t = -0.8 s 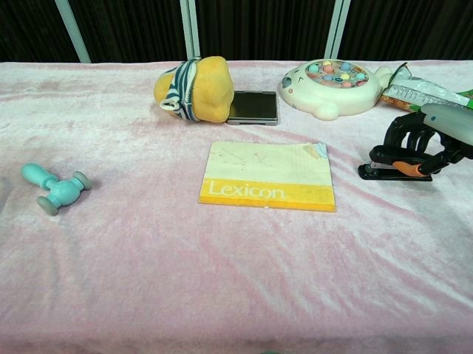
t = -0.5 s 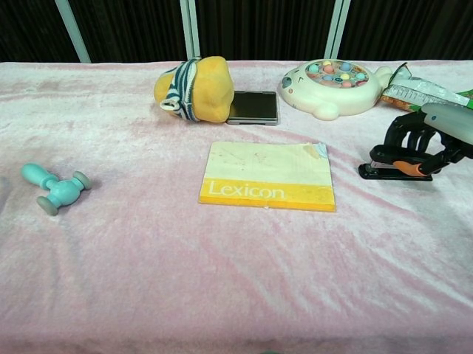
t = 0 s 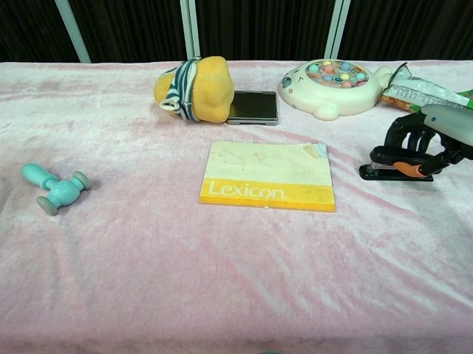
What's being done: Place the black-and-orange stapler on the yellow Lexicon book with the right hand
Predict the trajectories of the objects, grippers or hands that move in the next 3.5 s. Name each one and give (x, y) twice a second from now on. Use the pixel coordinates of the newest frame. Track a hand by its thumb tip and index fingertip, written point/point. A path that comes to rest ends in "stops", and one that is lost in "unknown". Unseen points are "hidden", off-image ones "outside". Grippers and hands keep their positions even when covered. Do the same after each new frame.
black stapler: (400, 164) (399, 160) (389, 151) (344, 148) (302, 150) (272, 151) (268, 153) (269, 157)
right robot hand: (395, 164)/(388, 150) (394, 159)/(387, 145) (383, 149)/(376, 135) (333, 146)/(328, 132) (289, 148)/(287, 133) (259, 149)/(258, 134) (257, 152)/(254, 119) (262, 156)/(256, 97)

